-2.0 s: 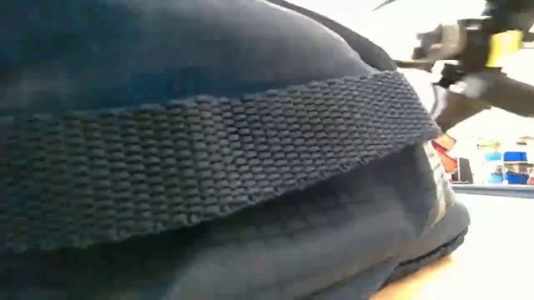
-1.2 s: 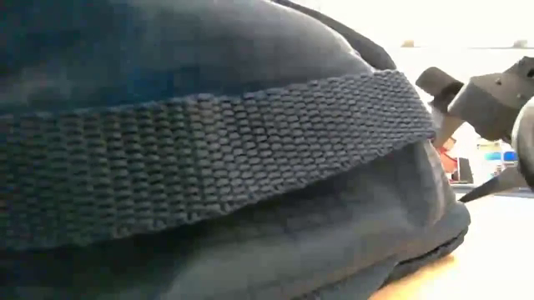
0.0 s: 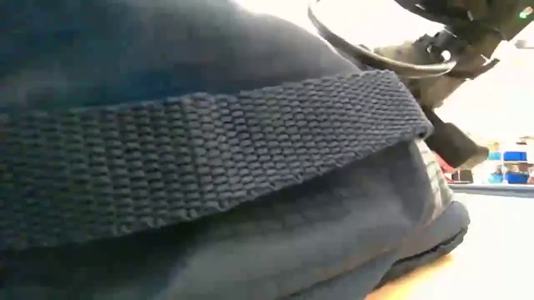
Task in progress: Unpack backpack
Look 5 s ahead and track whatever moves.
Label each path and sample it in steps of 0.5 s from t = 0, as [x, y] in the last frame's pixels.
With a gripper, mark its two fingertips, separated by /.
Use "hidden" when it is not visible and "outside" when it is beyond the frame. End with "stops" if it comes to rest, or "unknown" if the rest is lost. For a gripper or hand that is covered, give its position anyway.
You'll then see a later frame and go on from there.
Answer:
dark navy backpack: [207, 153] [200, 156] [199, 157] [199, 157] [199, 157] [199, 157] [160, 161] [113, 167] [119, 163] [125, 158] [115, 147]
blue plastic first aid kit: hidden [321, 75] [295, 32] [271, 21] [250, 21] [229, 21] [173, 32] [108, 46] [111, 52] [113, 58] hidden
right gripper: [367, 179]/[359, 133] [357, 119]/[359, 70] [349, 29]/[352, 11] [334, 15]/[336, 0] [317, 21]/[318, 0] [300, 27]/[300, 0] [233, 46]/[239, 11] [154, 68]/[167, 25] [154, 80]/[165, 40] [154, 92]/[163, 54] outside

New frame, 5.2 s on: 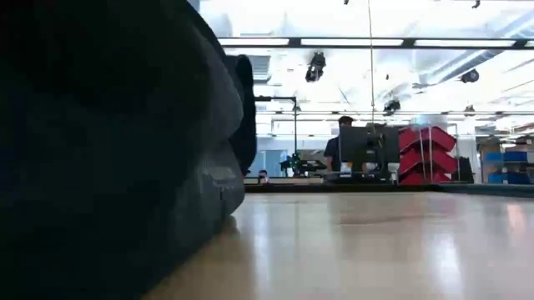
right gripper: outside outside outside [268, 68]/[272, 68] [276, 147]/[281, 150] outside outside outside [250, 47]/[249, 42] [254, 136]/[252, 129] [243, 157]/[240, 150]

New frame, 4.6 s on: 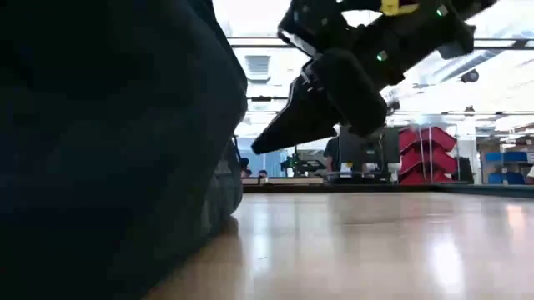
dark navy backpack: [107, 136] [106, 135] [106, 135] [120, 139] [150, 148] [159, 148] [160, 147] [159, 153] [159, 159] [162, 157] [170, 151]
blue plastic first aid kit: hidden hidden hidden hidden hidden hidden hidden hidden [115, 148] [119, 145] [128, 139]
left gripper: outside outside outside outside outside outside outside outside [154, 133]/[160, 132] [157, 126]/[163, 124] [164, 111]/[170, 110]
right gripper: [255, 153]/[252, 147] [240, 157]/[237, 151] [225, 162]/[223, 155] [223, 162]/[222, 155] [229, 158]/[228, 152] [242, 146]/[240, 140] [229, 146]/[228, 140] [261, 122]/[258, 116] [293, 99]/[288, 92] [290, 99]/[285, 92] [253, 121]/[249, 116]

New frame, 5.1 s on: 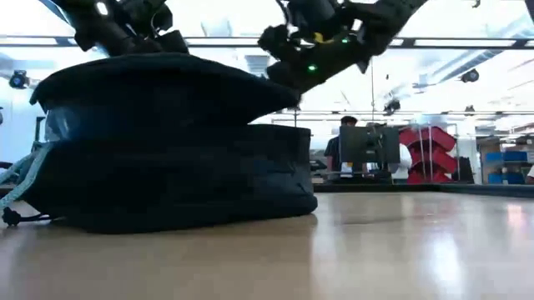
dark navy backpack: [171, 150] [171, 150] [171, 149] [171, 147] [171, 146] [188, 150] [204, 154] [221, 158] stops
blue plastic first aid kit: [129, 137] [129, 137] [129, 136] [129, 134] [129, 132] [199, 161] [268, 191] [338, 221] stops
left gripper: [165, 108]/[171, 107] [165, 108]/[171, 107] [153, 121]/[160, 119] [141, 133]/[149, 132] [129, 146]/[138, 144] [158, 120]/[152, 121] [187, 94]/[167, 97] [215, 68]/[182, 73] [244, 92]/[214, 95] [273, 115]/[246, 116] [289, 134]/[266, 134]
right gripper: [246, 125]/[242, 121] [225, 137]/[222, 133] [248, 138]/[244, 134] [271, 139]/[267, 134] [294, 139]/[290, 135] [300, 136]/[296, 132] [307, 133]/[303, 129] [314, 130]/[310, 126] [316, 127]/[312, 123] [318, 124]/[315, 120] [322, 126]/[321, 123]

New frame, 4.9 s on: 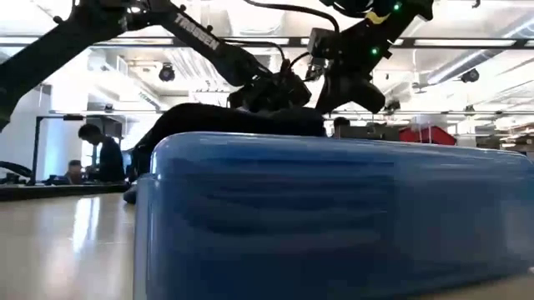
dark navy backpack: [227, 158] [201, 160] [179, 162] [165, 163] [156, 163] [156, 164] [155, 166] [154, 167] [154, 168] [151, 169] [150, 169]
blue plastic first aid kit: [338, 221] [338, 221] [338, 221] [338, 221] [338, 221] [336, 220] [329, 220] [292, 179] [234, 112] [291, 87] [345, 74]
left gripper: [296, 133]/[271, 133] [260, 138]/[247, 138] [229, 127]/[225, 125] [207, 93]/[207, 87] [201, 65]/[200, 58] [209, 79]/[206, 76] [206, 149]/[211, 144] [212, 164]/[221, 158] [225, 142]/[234, 137] [215, 121]/[220, 117] [225, 146]/[229, 143]
right gripper: [320, 122]/[316, 118] [328, 142]/[340, 142] [346, 149]/[380, 151] [382, 136]/[444, 139] [429, 91]/[503, 97] [444, 61]/[517, 99] [380, 124]/[474, 231] [339, 166]/[400, 210] [314, 195]/[305, 88] [350, 128]/[346, 60] [390, 99]/[385, 57]

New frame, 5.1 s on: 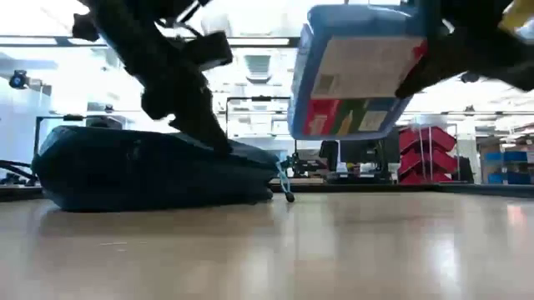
dark navy backpack: [150, 169] [152, 166] [146, 165] [146, 165] [145, 165] [143, 165] [145, 166] [154, 164] [163, 162] stops
blue plastic first aid kit: [356, 73] [364, 98] [325, 112] [328, 118] [332, 117] [330, 118] [330, 115] [348, 88] [366, 62] [352, 54] [339, 56]
left gripper: [229, 153]/[232, 150] [231, 164]/[235, 161] [217, 148]/[222, 146] [226, 145]/[230, 141] [235, 155]/[239, 149] [224, 157]/[220, 153] [229, 159]/[191, 155] [229, 123]/[210, 118] [230, 87]/[228, 81] [206, 85]/[214, 79] [121, 92]/[151, 87]
right gripper: [398, 95]/[392, 58] [390, 119]/[385, 86] [350, 127]/[350, 97] [353, 133]/[353, 104] [356, 133]/[356, 104] [355, 134]/[355, 105] [357, 132]/[356, 102] [380, 111]/[373, 76] [403, 90]/[390, 50] [390, 85]/[376, 45] [377, 86]/[365, 47]

